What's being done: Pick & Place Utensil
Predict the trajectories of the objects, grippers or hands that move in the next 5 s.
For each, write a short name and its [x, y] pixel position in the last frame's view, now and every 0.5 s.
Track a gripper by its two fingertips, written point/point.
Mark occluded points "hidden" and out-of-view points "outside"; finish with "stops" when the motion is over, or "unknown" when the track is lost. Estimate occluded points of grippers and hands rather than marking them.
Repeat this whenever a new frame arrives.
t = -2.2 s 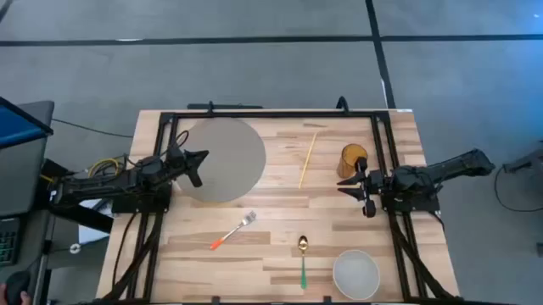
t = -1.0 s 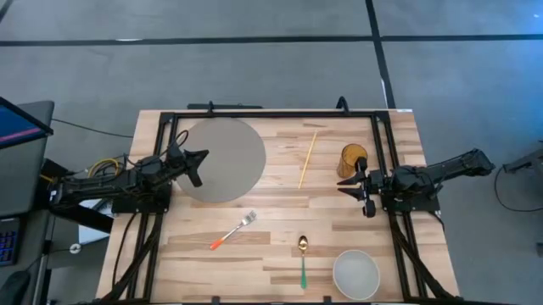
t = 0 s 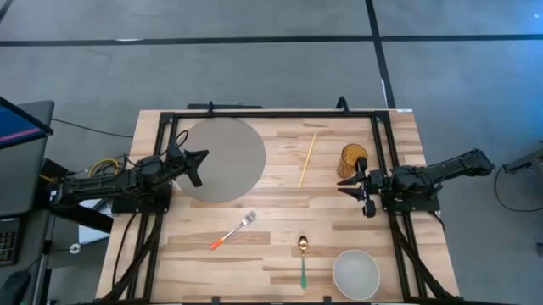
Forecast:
robot's left gripper: [209, 151]/[209, 151] [209, 151]/[209, 151] [209, 151]/[209, 151] [205, 144]/[205, 144] [195, 135]/[195, 135] [199, 142]/[199, 142] [194, 139]/[195, 143] stops
robot's right gripper: [337, 189]/[337, 184] [337, 189]/[337, 184] [337, 189]/[337, 185] [339, 186]/[339, 181] [343, 185]/[342, 181] [332, 212]/[331, 207] [340, 245]/[339, 241] [352, 246]/[352, 242] [359, 252]/[359, 248] [356, 252]/[357, 248] [354, 251]/[354, 247]

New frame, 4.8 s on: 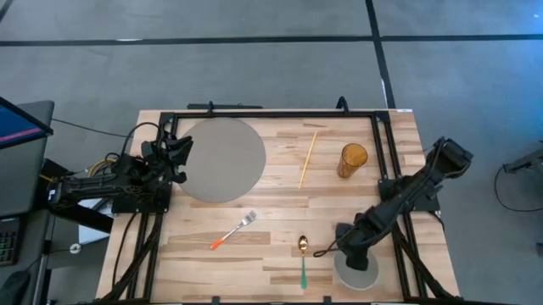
gray bowl: [356, 267] [352, 266] [331, 243] [294, 187] [289, 156] [289, 140] [286, 128] [283, 118] [282, 117] [279, 115] [276, 114]
robot's left gripper: [192, 137]/[193, 141] [192, 137]/[193, 141] [194, 141]/[194, 145] [226, 164]/[225, 169] [265, 162]/[264, 170] [265, 140]/[268, 147] [259, 125]/[263, 131] [257, 120]/[261, 126] [263, 115]/[268, 120] [260, 112]/[261, 113] [257, 110]/[258, 110]
robot's right gripper: [356, 252]/[356, 248] [354, 249]/[354, 248] [331, 235]/[331, 235] [287, 168]/[287, 168] [301, 148]/[301, 148] [300, 123]/[300, 123] [300, 114]/[300, 114] [300, 111]/[300, 111] [300, 112]/[300, 111] [297, 111]/[299, 111] [289, 113]/[294, 111]

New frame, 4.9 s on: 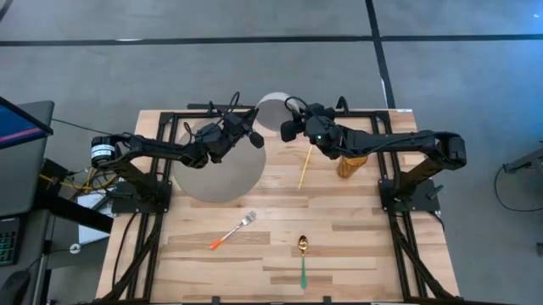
gray bowl: [277, 113] [276, 118] [265, 118] [234, 137] [215, 167] [217, 178] stops
robot's left gripper: [259, 110]/[259, 111] [259, 112]/[259, 113] [248, 107]/[248, 108] [220, 125]/[221, 125] [203, 154]/[203, 154] [204, 166]/[205, 166] [201, 160]/[203, 162] [205, 155]/[208, 158] [225, 169]/[226, 172] [237, 206]/[237, 210] [230, 230]/[231, 233]
robot's right gripper: [290, 111]/[295, 110] [286, 114]/[295, 110] [281, 124]/[292, 116] [278, 147]/[287, 136] stops

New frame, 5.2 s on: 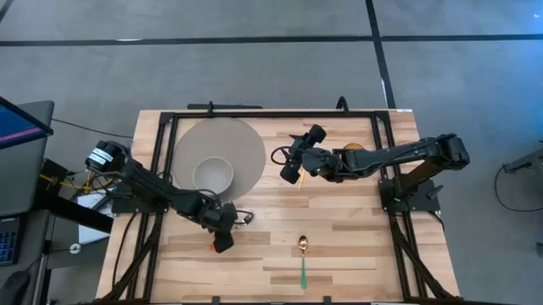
fork with orange handle: [233, 230] [233, 230] [232, 230] [216, 213] [200, 195] [194, 186] [201, 185] [208, 186] stops
robot's left gripper: [230, 230]/[231, 234] [231, 229]/[233, 233] [233, 231]/[233, 231] [229, 207]/[229, 207] [188, 183]/[188, 183] [192, 185]/[192, 186] [196, 186]/[197, 187] [199, 182]/[201, 184] [208, 154]/[209, 154] [221, 145]/[221, 145] [222, 144]/[222, 145]
robot's right gripper: [281, 149]/[289, 137] [280, 149]/[288, 137] [280, 149]/[288, 137] [281, 148]/[289, 136] [282, 146]/[290, 135] [282, 145]/[290, 133] [280, 149]/[287, 137] [280, 149]/[287, 137] [280, 151]/[288, 139] [286, 195]/[292, 184] [307, 238]/[315, 230]

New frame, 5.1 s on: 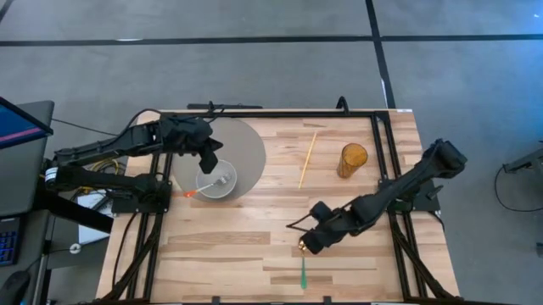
gold spoon with green handle: [303, 262] [303, 262] [302, 259] [302, 253] [297, 237] [295, 228] [297, 227] [298, 227] [292, 221] [285, 210] [290, 212]
robot's left gripper: [222, 144]/[222, 145] [229, 136]/[229, 136] stops
robot's right gripper: [307, 240]/[316, 233] [301, 264]/[309, 260] [302, 266]/[309, 263] [298, 249]/[299, 249] [292, 230]/[293, 230] [296, 228]/[297, 223] [302, 237]/[303, 230] [305, 236]/[306, 232] [294, 223]/[294, 222] [285, 205]/[285, 205] [286, 213]/[286, 213]

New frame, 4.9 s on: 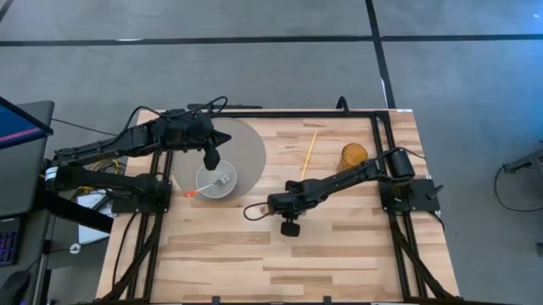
gold spoon with green handle: [290, 212] [288, 212] [285, 211] [283, 210] [278, 195] [276, 164] [270, 145] [271, 139] [247, 159] [244, 161] [245, 164]
robot's left gripper: [230, 136]/[230, 137] [230, 136]/[230, 136] [230, 136]/[230, 137] [230, 136]/[230, 137] [231, 139]/[231, 139] [234, 166]/[234, 167] [232, 159]/[232, 159] [222, 156]/[222, 156] [231, 160]/[231, 162] [240, 159]/[240, 168] [245, 167]/[243, 175]
robot's right gripper: [285, 213]/[285, 213] [284, 212]/[284, 211] [294, 214]/[295, 209] [293, 213]/[293, 211] [285, 197]/[285, 195] [284, 167]/[285, 165] [277, 149]/[278, 147] [273, 141]/[274, 139] [245, 161]/[245, 159] [243, 165]/[242, 163] [243, 168]/[243, 166]

